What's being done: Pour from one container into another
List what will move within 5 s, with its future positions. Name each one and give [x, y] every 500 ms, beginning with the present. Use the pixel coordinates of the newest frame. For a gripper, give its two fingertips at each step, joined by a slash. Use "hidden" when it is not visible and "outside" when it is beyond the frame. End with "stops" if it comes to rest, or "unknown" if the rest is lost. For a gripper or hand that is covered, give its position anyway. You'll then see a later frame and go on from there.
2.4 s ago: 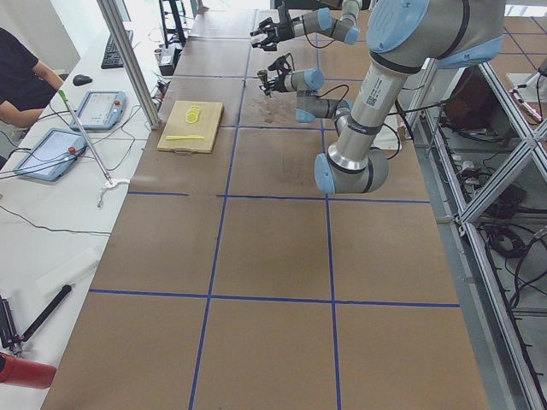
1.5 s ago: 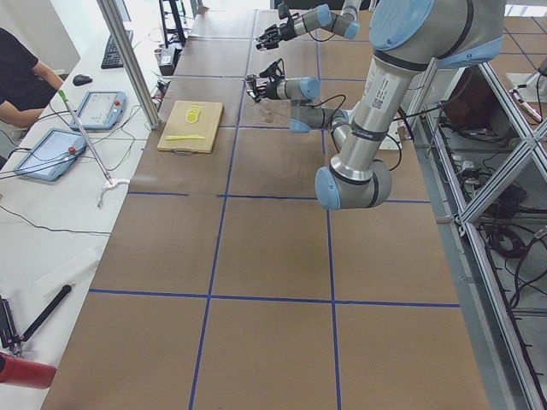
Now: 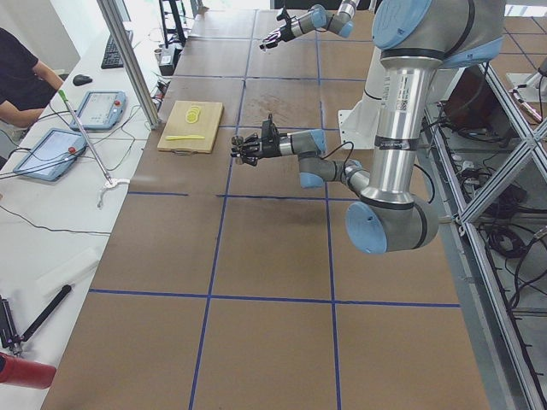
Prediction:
metal jigger: [238, 148] [245, 160] [253, 173] [259, 183] [260, 186] [260, 188] [261, 190] stops
robot's left gripper: [233, 158]/[234, 153] [244, 173]/[244, 169] [249, 186]/[250, 182] [253, 189]/[254, 185] [254, 192]/[254, 188] [255, 194]/[255, 190] [256, 195]/[256, 191] [256, 197]/[257, 190] [258, 199]/[259, 187] [261, 199]/[264, 182] [267, 202]/[271, 185]

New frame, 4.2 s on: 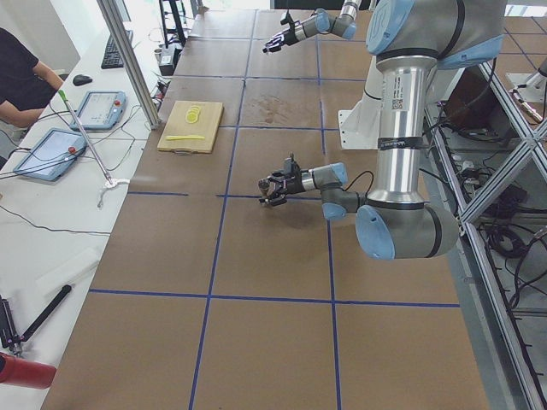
small clear glass cup: [267, 49] [268, 50] [269, 52] [271, 54] [274, 59] [277, 64] [280, 68] stops
robot's left gripper: [260, 200]/[262, 183] [263, 200]/[266, 184] [270, 202]/[274, 186] [279, 197]/[284, 181] [286, 194]/[292, 177] [289, 184]/[296, 167] [287, 181]/[294, 164] stops
robot's right gripper: [264, 54]/[265, 49] [264, 54]/[266, 49] [265, 55]/[266, 50] [268, 59]/[269, 54] [272, 65]/[273, 60] [276, 70]/[277, 65] [278, 74]/[278, 69] [278, 75]/[278, 70] [280, 76]/[280, 67] [282, 74]/[282, 65] [288, 73]/[287, 64]

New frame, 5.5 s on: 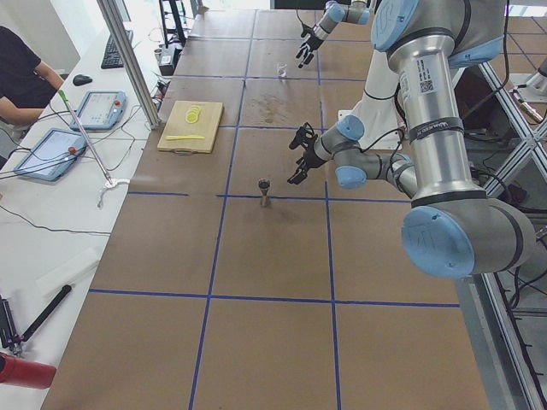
robot's left gripper: [289, 182]/[297, 165] [287, 184]/[297, 167] [290, 176]/[301, 159] [293, 166]/[305, 149] [257, 172]/[274, 158] [223, 199]/[244, 183] [216, 241]/[236, 220] [223, 271]/[239, 246] [225, 290]/[240, 263] [240, 294]/[247, 263] [246, 291]/[250, 260]
robot's right gripper: [299, 70]/[297, 61] [304, 61]/[302, 52] [306, 44]/[304, 38] [304, 29]/[301, 23] [292, 15]/[288, 7] [279, 3]/outside outside [284, 1]/outside [283, 2]/outside [284, 4]/outside [285, 6]/[284, 1]

